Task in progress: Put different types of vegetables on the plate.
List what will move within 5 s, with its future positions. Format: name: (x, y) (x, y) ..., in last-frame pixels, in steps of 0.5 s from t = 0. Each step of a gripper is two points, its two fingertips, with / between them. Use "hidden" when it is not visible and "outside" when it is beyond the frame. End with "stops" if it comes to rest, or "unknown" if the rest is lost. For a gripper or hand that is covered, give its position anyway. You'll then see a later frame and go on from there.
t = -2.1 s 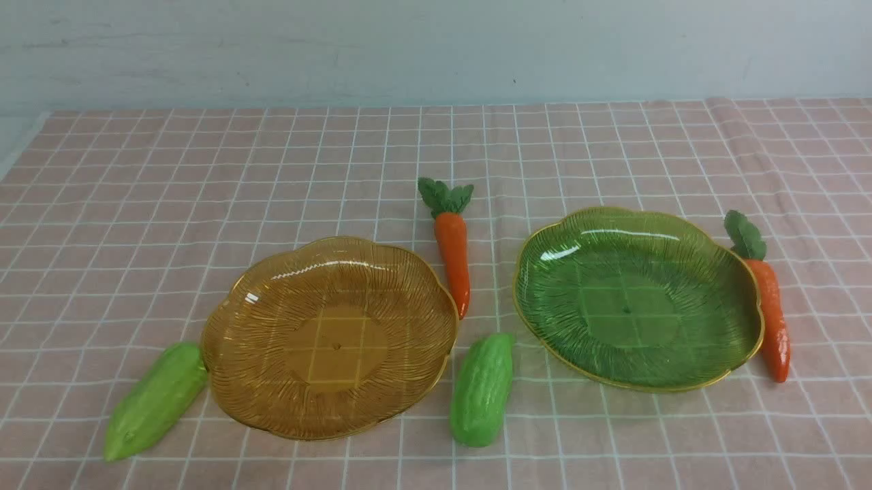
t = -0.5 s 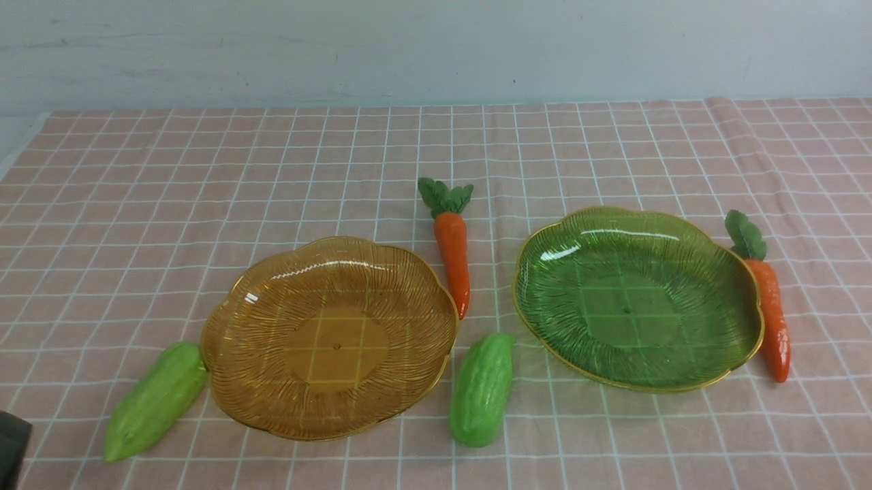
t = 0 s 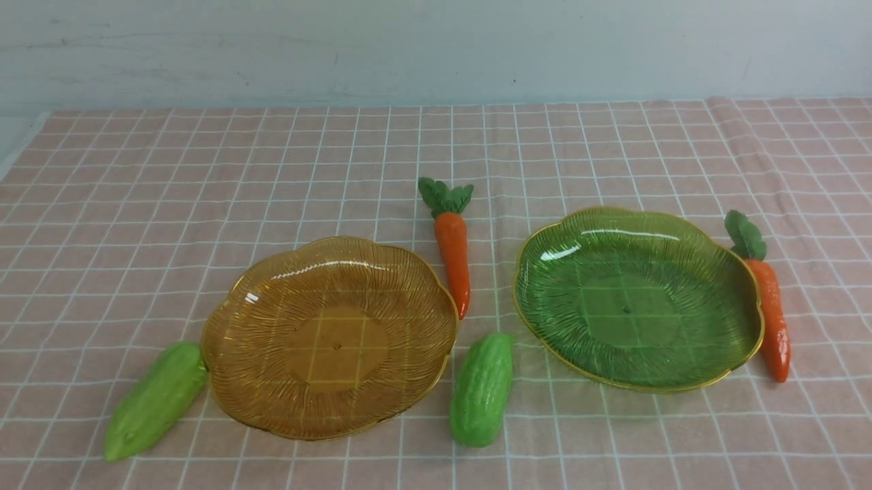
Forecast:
light green gourd: (155, 402) (155, 402) (155, 402) (143, 389) (122, 368) (152, 348) (261, 329) (347, 314) stops
green gourd: (482, 389) (482, 389) (482, 389) (482, 389) (482, 389) (482, 389) (482, 389) (482, 389) (484, 388) (464, 363) (334, 255)
robot's left gripper: outside (145, 382)/(145, 382) (160, 368)/(171, 368) (125, 406)/(181, 420) (157, 325)/(192, 329) (291, 332)/(353, 343) (463, 379)/(530, 406) (472, 415)/(530, 439) (467, 332)/(502, 346) (235, 308)/(271, 313) (257, 354)/(290, 358)
robot's right gripper: outside outside outside outside outside outside outside outside outside (847, 303)/outside (770, 363)/(819, 365)

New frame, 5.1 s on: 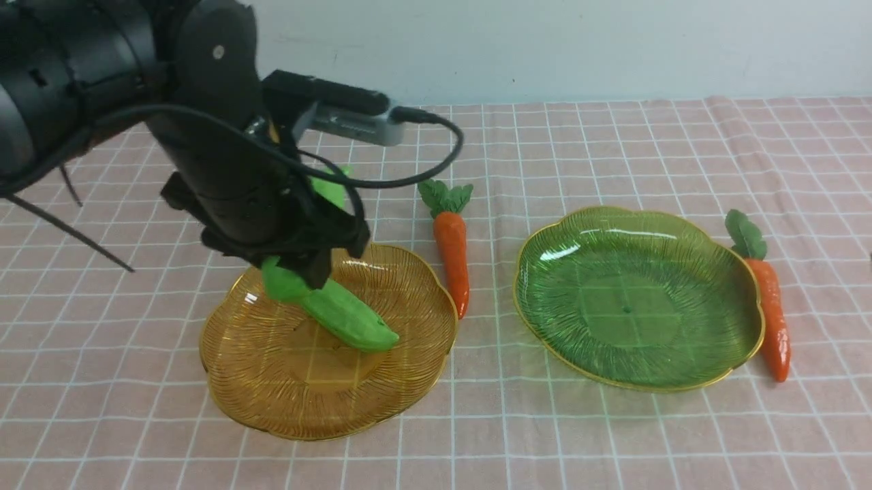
green gourd: (308, 233) (255, 299) (262, 321) (231, 292) (285, 246) (297, 229) (231, 294) (256, 355) (261, 356) (264, 358) (255, 359)
orange carrot: (764, 294) (764, 294) (764, 293) (825, 215) (744, 191) (637, 235) (635, 293) stops
orange carrot: (450, 242) (450, 242) (450, 242) (450, 242) (450, 242) (450, 242) (450, 242) (450, 242) (450, 242) (452, 234) (462, 192)
robot's left gripper: (253, 354)/(290, 358) (229, 354)/(270, 360) (205, 302)/(241, 307) (330, 252)/(363, 258) (220, 289)/(258, 292) (229, 363)/(283, 366) (385, 222)/(444, 226) (448, 242)/(497, 248) (463, 254)/(482, 257) (503, 174)/(523, 173) (567, 275)/(588, 277)
robot's right gripper: (766, 369)/(814, 370) (782, 372)/(805, 373) (838, 261)/(865, 266) (648, 283)/(669, 284) (656, 340)/(697, 341) (689, 300)/(746, 297) (719, 281)/(780, 275) (720, 286)/(781, 279) (726, 301)/(786, 292) (745, 301)/(804, 291) (819, 259)/outside

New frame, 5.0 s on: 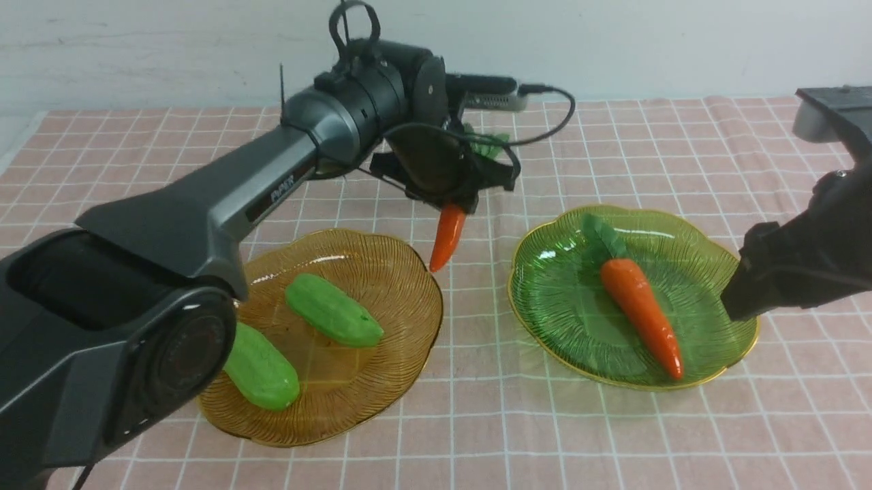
light green gourd: (334, 310) (334, 326) stops
orange carrot: (462, 192) (541, 219) (561, 269) (571, 288) (578, 295) stops
robot's left gripper: (567, 275)/(588, 277) (563, 289)/(618, 280) (589, 259)/(622, 255) (543, 35)/(543, 35) (327, 127)/(327, 127) (148, 286)/(148, 286) (29, 288)/(29, 288) (26, 289)/(26, 289) (36, 395)/(36, 395) outside outside
robot's right gripper: (819, 259)/outside outside outside outside outside outside outside outside stops

